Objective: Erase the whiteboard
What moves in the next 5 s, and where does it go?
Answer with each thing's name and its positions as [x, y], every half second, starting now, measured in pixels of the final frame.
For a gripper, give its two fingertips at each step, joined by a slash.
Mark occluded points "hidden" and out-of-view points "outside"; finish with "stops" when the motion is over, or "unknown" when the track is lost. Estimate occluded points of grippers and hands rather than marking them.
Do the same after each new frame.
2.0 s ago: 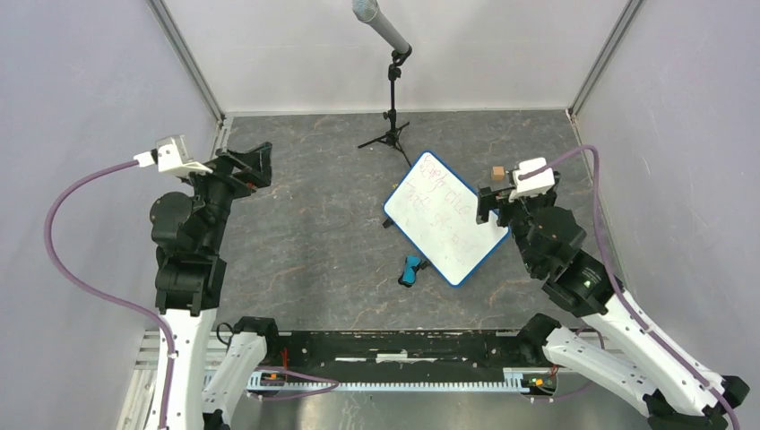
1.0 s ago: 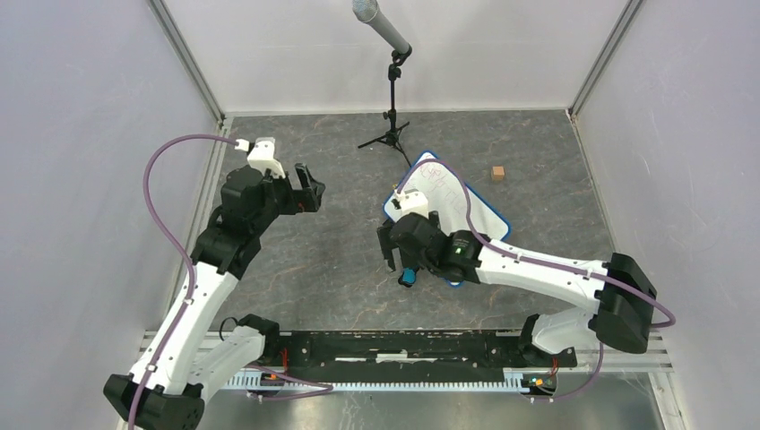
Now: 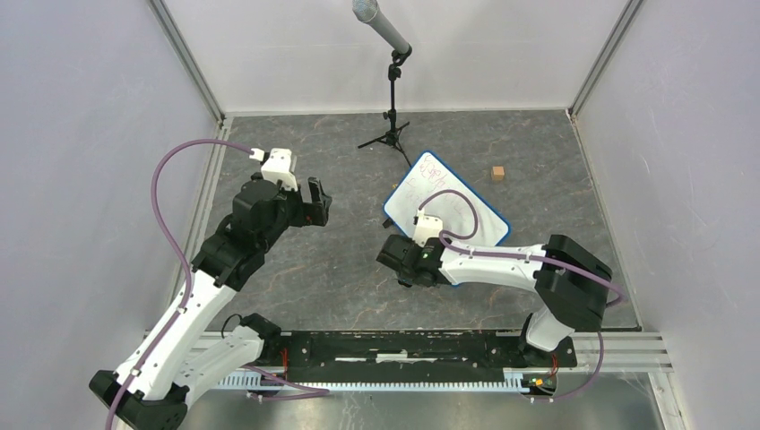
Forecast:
blue eraser: [411, 271] [411, 271] hidden hidden hidden hidden hidden hidden hidden hidden [432, 220]
robot's left gripper: [293, 194]/[328, 197] [292, 198]/[326, 200] [291, 198]/[326, 200] [291, 198]/[326, 201] [292, 199]/[326, 202] [306, 201]/[339, 205] [356, 193]/[380, 193] [381, 180]/[392, 182] [387, 193]/[396, 195] [390, 200]/[395, 201] [391, 200]/[394, 200]
robot's right gripper: [402, 271]/[425, 275] [400, 269]/[417, 272] [398, 267]/[415, 269] [403, 267]/[416, 268] [399, 259]/[403, 258] [432, 231]/[436, 229] [471, 218]/[475, 217] [463, 211]/[467, 209] [463, 209]/[467, 207] [462, 213]/[466, 210] [436, 225]/[439, 222]

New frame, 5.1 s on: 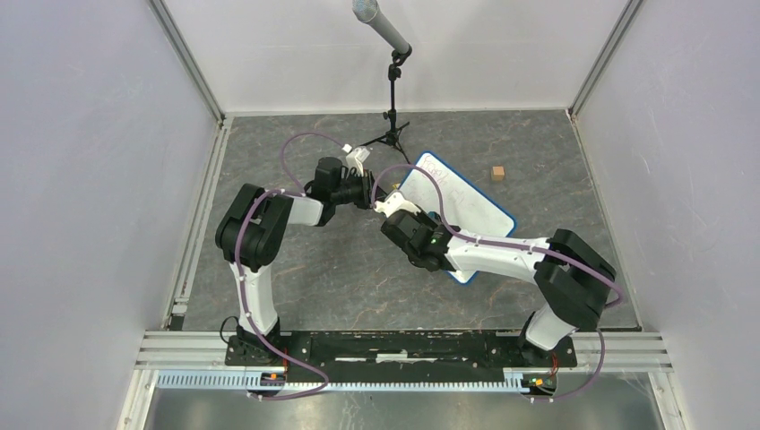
blue eraser: [432, 220] [452, 213] [468, 211] [453, 225] [475, 222] [476, 223] [478, 223] [477, 227] [474, 232] [465, 242] [467, 234]
robot's right gripper: [433, 225]/[436, 223] [453, 214]/[457, 212] [473, 211]/[477, 209] [447, 230]/[451, 228] [475, 226]/[479, 224] [442, 239]/[445, 237] [471, 228]/[474, 227] [458, 244]/[461, 242] [466, 241]/[470, 239] [457, 252]/[461, 251] [470, 234]/[474, 232]

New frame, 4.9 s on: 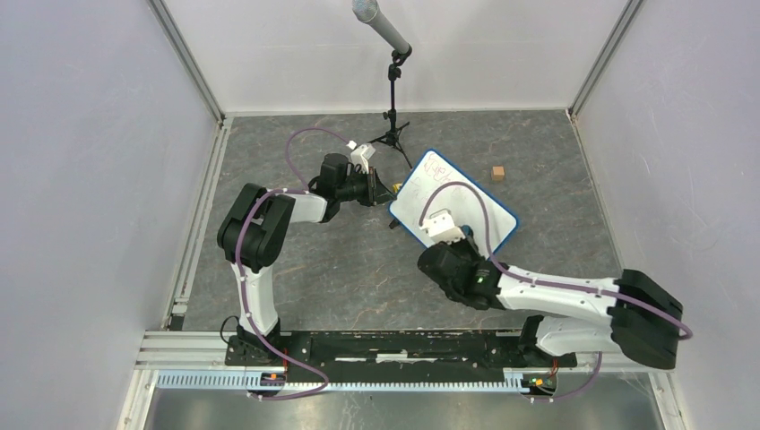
blue eraser: [466, 234] [476, 233] [469, 238] hidden [479, 222] [482, 213] hidden hidden hidden hidden hidden
robot's right gripper: [463, 239]/[467, 238] [473, 238]/[477, 236] [463, 245]/[466, 244] [460, 254]/[464, 252] [471, 231]/[475, 229] [490, 217]/[494, 216] [447, 202]/[451, 201] [449, 191]/[453, 190] [470, 195]/[474, 194] [440, 185]/[444, 184] [471, 192]/[475, 191]

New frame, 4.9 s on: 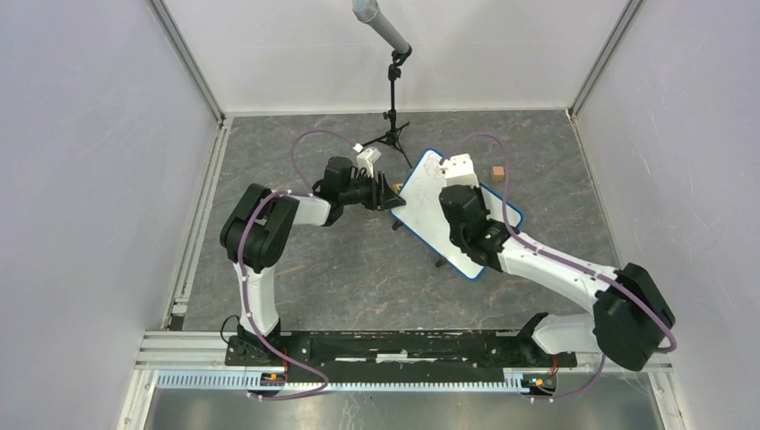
robot's right gripper: [469, 190]/[473, 189] [449, 196]/[453, 194] [425, 198]/[429, 196] [444, 181]/[448, 179] [415, 206]/[419, 204] [434, 174]/[438, 172] [415, 199]/[418, 197] [424, 178]/[428, 176] [420, 177]/[423, 176] [409, 192]/[413, 190] [426, 173]/[429, 172]

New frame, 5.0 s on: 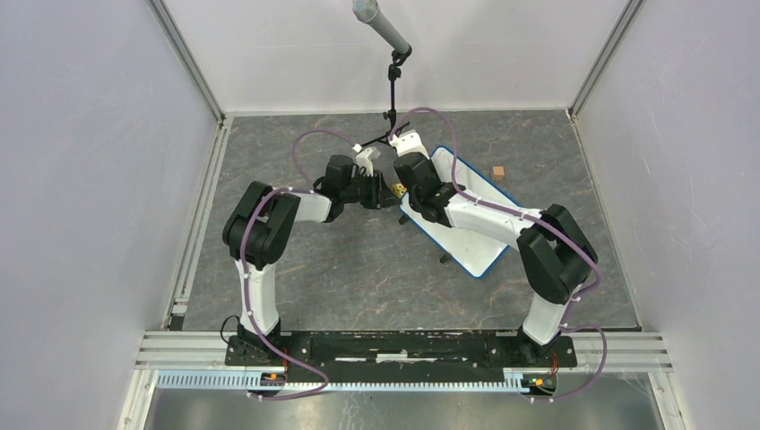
blue-framed whiteboard: [464, 213] [464, 213] [465, 213] [468, 215] [486, 227] [486, 227] [486, 227] [486, 227] [483, 224] stops
robot's left gripper: [396, 201]/[401, 202] [395, 202]/[400, 203] [394, 201]/[401, 202] [402, 210]/[409, 211] [412, 233]/[418, 234] [419, 196]/[432, 202] [427, 207]/[433, 210] [432, 205]/[434, 206] [427, 202]/[428, 203] [417, 198]/[420, 199] [409, 201]/[413, 202]
robot's right gripper: [426, 174]/[430, 172] [405, 200]/[408, 198] [426, 170]/[430, 169] [466, 185]/[470, 184] [481, 195]/[486, 194] [481, 203]/[486, 202] [480, 204]/[484, 203] [478, 205]/[482, 204] [466, 208]/[470, 207] [435, 193]/[438, 192] [434, 195]/[438, 193]

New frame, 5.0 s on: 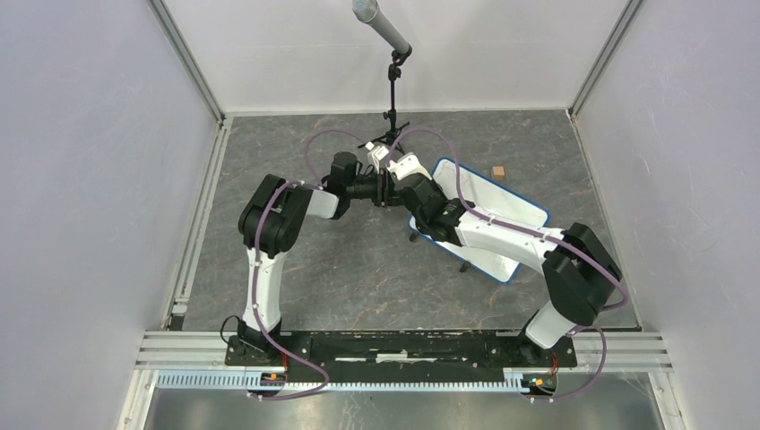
robot's left gripper: [410, 201]/[413, 202] [414, 205]/[418, 206] [418, 208]/[422, 209] [421, 213]/[423, 213] [421, 212]/[422, 212] [421, 208]/[422, 208] [420, 207]/[421, 208] [419, 208]/[420, 208] [417, 206]/[418, 207] [416, 206]/[417, 207] [404, 184]/[410, 185]
robot's right gripper: [434, 196]/[438, 194] [431, 192]/[434, 190] [440, 201]/[443, 198] [441, 204]/[444, 202] [429, 212]/[432, 210] [435, 206]/[438, 204] [438, 202]/[441, 200] [483, 200]/[487, 199] [439, 199]/[442, 198] [479, 205]/[483, 204] [482, 203]/[486, 202]

